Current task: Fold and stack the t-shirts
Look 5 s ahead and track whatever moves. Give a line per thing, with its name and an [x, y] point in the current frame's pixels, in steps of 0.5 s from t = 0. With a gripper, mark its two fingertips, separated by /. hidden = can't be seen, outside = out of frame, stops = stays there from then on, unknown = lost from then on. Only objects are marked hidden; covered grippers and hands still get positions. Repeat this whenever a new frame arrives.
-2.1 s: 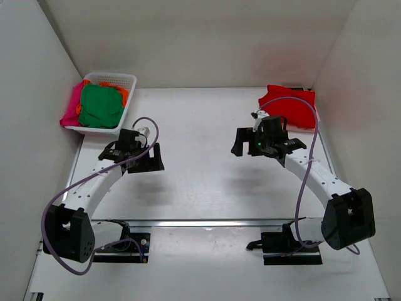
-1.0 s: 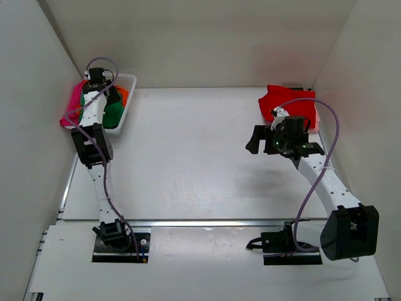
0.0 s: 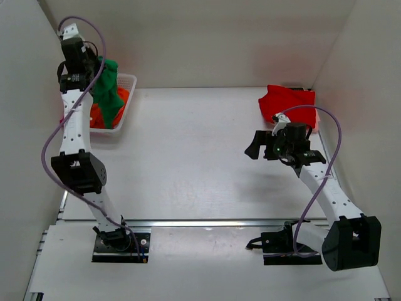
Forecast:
green t-shirt: [106, 90] [178, 96] [172, 194] [172, 194] [172, 194] [173, 193] [168, 188] [169, 190] [169, 191] [179, 157] [191, 120]
robot's left gripper: [100, 62]/[100, 62] [142, 69]/[143, 69] [166, 165]/[180, 159] [140, 178]/[157, 173] [126, 185]/[145, 180] [134, 169]/[134, 169] [134, 177]/[134, 177] [134, 176]/[134, 176] [134, 176]/[134, 176] [126, 146]/[126, 146] [106, 111]/[106, 111]
robot's right gripper: [245, 151]/[264, 151] [252, 148]/[272, 148] [236, 159]/[255, 156] [204, 186]/[221, 180] [218, 171]/[236, 168] [219, 171]/[237, 168] [179, 139]/[185, 135] [170, 162]/[179, 154] [171, 161]/[175, 157] [202, 117]/[203, 116] [284, 89]/[286, 88]

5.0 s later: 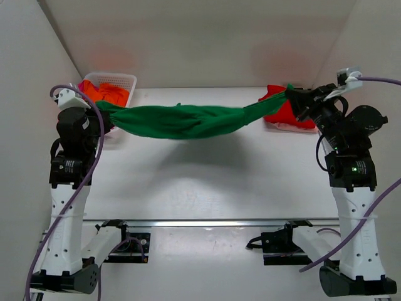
green t-shirt: [191, 120] [192, 158] [209, 164] [207, 165] [207, 165] [207, 164] [210, 158] [221, 131] [211, 152] [214, 154] [207, 106]
robot's left gripper: [106, 111]/[106, 111] [111, 100]/[111, 100] [143, 135]/[145, 134] [178, 189]/[187, 187] [183, 196]/[195, 194] [191, 192]/[192, 192] [170, 119]/[170, 119] [129, 97]/[129, 97] [116, 110]/[116, 110] [137, 112]/[137, 112] [121, 72]/[121, 72]
robot's right gripper: [284, 89]/[286, 88] [283, 94]/[285, 94] [254, 115]/[256, 115] [249, 130]/[251, 129] [250, 131]/[251, 131] [250, 133]/[251, 132] [263, 116]/[265, 116] [314, 73]/[317, 72] [333, 77]/[336, 76] [266, 77]/[267, 77] [293, 43]/[295, 42]

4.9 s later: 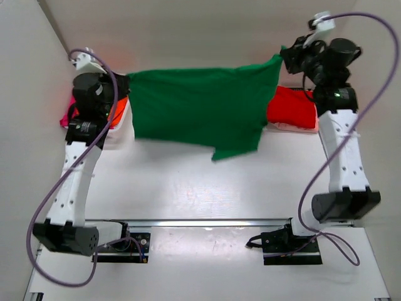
green t-shirt: [205, 105] [218, 112] [220, 129] [209, 145] [203, 144] stops
robot's left gripper: [127, 75]/[127, 75] [112, 92]/[112, 92] [112, 87]/[112, 87] [135, 106]/[135, 106] [132, 111]/[142, 104] [129, 134]/[141, 127] [139, 178]/[153, 172] [138, 188]/[153, 182] [147, 186]/[147, 186] stops
robot's right gripper: [281, 51]/[283, 50] [311, 59]/[314, 58] [314, 32]/[316, 31] [255, 65]/[256, 65] [229, 87]/[243, 82] [261, 102]/[276, 101] [256, 172]/[268, 174] [259, 177]/[274, 181] [258, 182]/[259, 183] [250, 160]/[257, 162] [256, 177]/[266, 179]

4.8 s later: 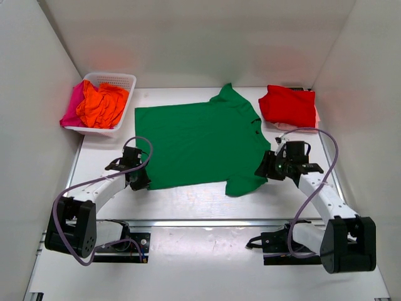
green t-shirt: [203, 144] [203, 144] [202, 146] [201, 149] [201, 146] [201, 138] [201, 138] [201, 138] [201, 138] [201, 151] [202, 166]
robot's left gripper: [148, 185]/[148, 185] [148, 185]/[148, 185] [146, 185]/[146, 185] [139, 183]/[139, 183] [140, 168]/[140, 168] [141, 155]/[141, 155] [135, 156]/[142, 151] [126, 154]/[136, 146] [147, 164]/[156, 159] [148, 177]/[157, 173] [136, 181]/[146, 176]
robot's right gripper: [256, 173]/[264, 175] [257, 185]/[268, 187] [253, 187]/[254, 187] [261, 190]/[262, 191] [256, 166]/[257, 166] [252, 142]/[253, 142] [247, 131]/[253, 133] [257, 133]/[264, 135] [244, 151]/[249, 152] [242, 177]/[248, 179] [251, 185]/[255, 186]

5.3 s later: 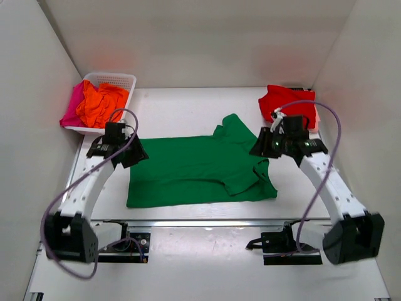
green t-shirt: [202, 167] [202, 167] [202, 167] [202, 167] [202, 167] [202, 167] [202, 167] [203, 168] [202, 169] [201, 172] [202, 177]
robot's left gripper: [137, 161]/[147, 156] [130, 147]/[140, 142] [126, 142]/[135, 137] [131, 141]/[137, 138] [139, 141]/[139, 141] [142, 144]/[142, 144] [141, 145]/[141, 145] [134, 144]/[134, 144] [133, 146]/[133, 146] [132, 155]/[132, 155] [128, 161]/[128, 161]
robot's right gripper: [250, 153]/[257, 153] [241, 118]/[253, 119] [238, 114]/[251, 115] [239, 116]/[252, 117] [240, 115]/[252, 117] [232, 115]/[242, 116] [230, 119]/[231, 119] [240, 112]/[241, 112] [242, 125]/[243, 125] [250, 137]/[251, 137] [256, 150]/[257, 151]

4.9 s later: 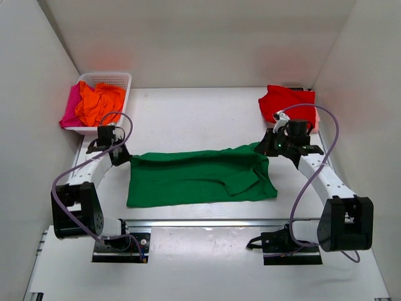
green t-shirt: [202, 177] [202, 179] [202, 179] [202, 180] [202, 180] [204, 176] [194, 167] [192, 166] [192, 165] [195, 161] [199, 157]
robot's left gripper: [129, 159]/[129, 159] [130, 169]/[130, 169] [130, 171]/[130, 171] [125, 168]/[132, 165] [148, 157]/[157, 155] [161, 175]/[168, 174] [175, 190]/[182, 189] [181, 126]/[185, 124] [198, 122]/[200, 121] [196, 121]/[199, 120] [193, 114]/[196, 113]
robot's right gripper: [255, 149]/[256, 149] [257, 158]/[259, 158] [258, 162]/[259, 162] [258, 177]/[259, 177] [256, 172]/[265, 174] [246, 173]/[253, 175] [213, 117]/[222, 117] [224, 112]/[226, 111] [200, 204]/[201, 203] [208, 196]/[209, 196] [221, 193]/[222, 193]

